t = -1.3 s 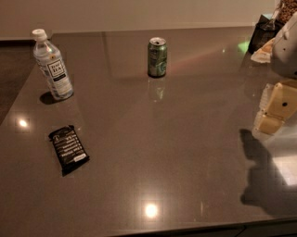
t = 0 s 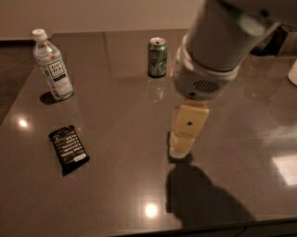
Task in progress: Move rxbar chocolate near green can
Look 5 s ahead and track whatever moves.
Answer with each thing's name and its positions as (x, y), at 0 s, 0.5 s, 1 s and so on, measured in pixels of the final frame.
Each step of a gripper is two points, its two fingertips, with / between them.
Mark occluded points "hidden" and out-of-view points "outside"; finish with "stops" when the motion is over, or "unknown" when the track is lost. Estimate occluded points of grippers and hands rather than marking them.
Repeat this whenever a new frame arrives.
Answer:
black chocolate rxbar: (69, 150) (69, 150) (69, 150) (69, 150) (69, 150) (69, 150) (69, 150) (66, 156) (71, 151) (83, 137) (103, 118)
robot gripper with tan fingers: (178, 155)/(176, 129) (142, 162)/(147, 129) (107, 168)/(117, 128) (84, 179)/(99, 135) (63, 189)/(82, 143) (51, 191)/(71, 145) (48, 186)/(65, 147) (54, 176)/(63, 153) (65, 161)/(70, 147) (80, 141)/(83, 132) (102, 118)/(104, 113)

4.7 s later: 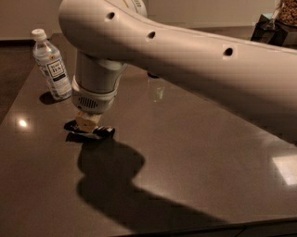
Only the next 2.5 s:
black chocolate rxbar: (89, 130) (108, 113) (125, 99) (138, 88) (149, 84) (159, 82)
robot gripper with tan fingers: (86, 132)/(90, 125) (108, 113)/(110, 108) (126, 99)/(128, 94) (140, 87)/(142, 83) (151, 82)/(153, 79) (161, 81)/(163, 77)

